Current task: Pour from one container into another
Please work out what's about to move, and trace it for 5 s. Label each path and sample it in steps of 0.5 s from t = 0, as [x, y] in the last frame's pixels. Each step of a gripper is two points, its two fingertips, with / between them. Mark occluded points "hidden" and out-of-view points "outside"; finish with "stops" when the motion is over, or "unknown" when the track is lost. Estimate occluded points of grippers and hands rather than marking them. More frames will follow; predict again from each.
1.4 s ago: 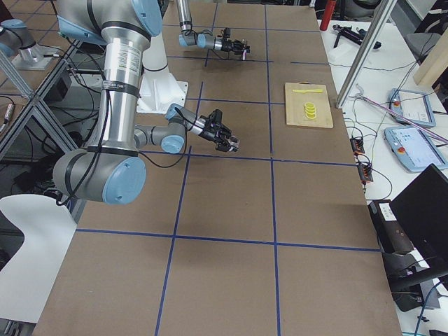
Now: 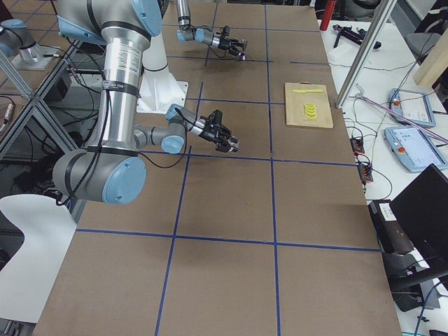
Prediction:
small clear glass cup: [234, 144] [233, 147] [231, 149] [230, 152] [229, 154] [227, 156] [226, 158] [225, 160] stops
robot's left gripper: [245, 48]/[245, 55] [241, 48]/[239, 55] [236, 45]/[234, 52] [233, 42]/[230, 49] stops
robot's right gripper: [238, 143]/[238, 151] [238, 144]/[238, 151] [237, 148]/[237, 155] [235, 151]/[234, 159] [233, 154]/[232, 161] [232, 156]/[231, 163] [231, 157]/[230, 165] [230, 153]/[228, 167] stops

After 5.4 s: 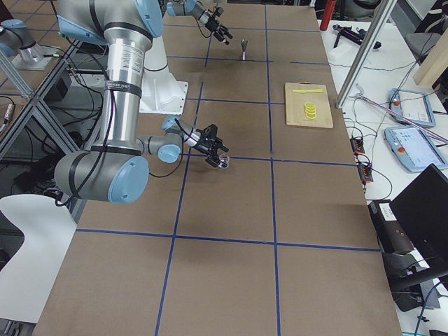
robot's left gripper: [232, 40]/[229, 45] [232, 39]/[229, 45] [230, 40]/[226, 44] [226, 37]/[222, 42] [233, 28]/[227, 34] [248, 18]/[241, 25] [267, 5]/[260, 13] outside/[263, 0] outside/[254, 0] outside/[252, 4] outside
robot's right gripper: [228, 152]/[227, 166] [223, 150]/[221, 164] [213, 150]/[212, 165] [211, 148]/[211, 165] [213, 151]/[215, 170] [231, 164]/[238, 184] [244, 181]/[251, 204] [243, 188]/[249, 212] [238, 201]/[242, 225] [237, 204]/[240, 229] [236, 209]/[238, 234]

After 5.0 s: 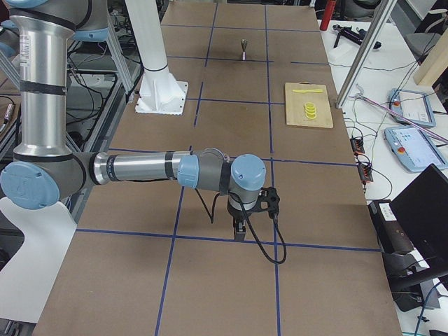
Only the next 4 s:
robot's right gripper: [236, 209]/[237, 235] [236, 213]/[237, 238] [242, 220]/[242, 246] [247, 223]/[246, 249] [249, 222]/[247, 248] stops

